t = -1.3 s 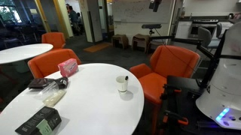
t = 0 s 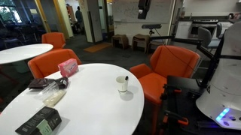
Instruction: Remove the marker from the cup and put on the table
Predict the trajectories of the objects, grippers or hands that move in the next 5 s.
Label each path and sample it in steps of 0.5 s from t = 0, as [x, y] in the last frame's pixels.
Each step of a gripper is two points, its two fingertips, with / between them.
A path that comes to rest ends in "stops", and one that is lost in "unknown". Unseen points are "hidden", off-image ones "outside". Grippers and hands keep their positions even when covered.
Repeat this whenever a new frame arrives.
gripper: [143, 19]/[139, 19] [134, 42]/[132, 46] [129, 57]/[130, 65] [127, 63]/[130, 70] [128, 64]/[130, 72] [122, 71]/[124, 79] [121, 76]/[122, 80] [123, 77]/[124, 81] [123, 79]/[124, 82] [125, 78]/[126, 81] [125, 78]/[125, 80]

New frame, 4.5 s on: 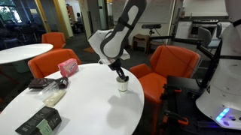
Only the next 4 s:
white marker with black cap: [125, 84] [125, 83] [127, 75] [122, 77] [114, 86] [104, 103] [104, 108] [104, 105] [101, 103]
gripper: [125, 79]/[126, 81] [125, 78]/[125, 79] [128, 70]/[129, 72] [127, 66]/[128, 68] [116, 78]/[118, 80] [106, 97]/[107, 99] [106, 99]/[108, 101] [102, 96]/[108, 99] [98, 93]/[109, 97]

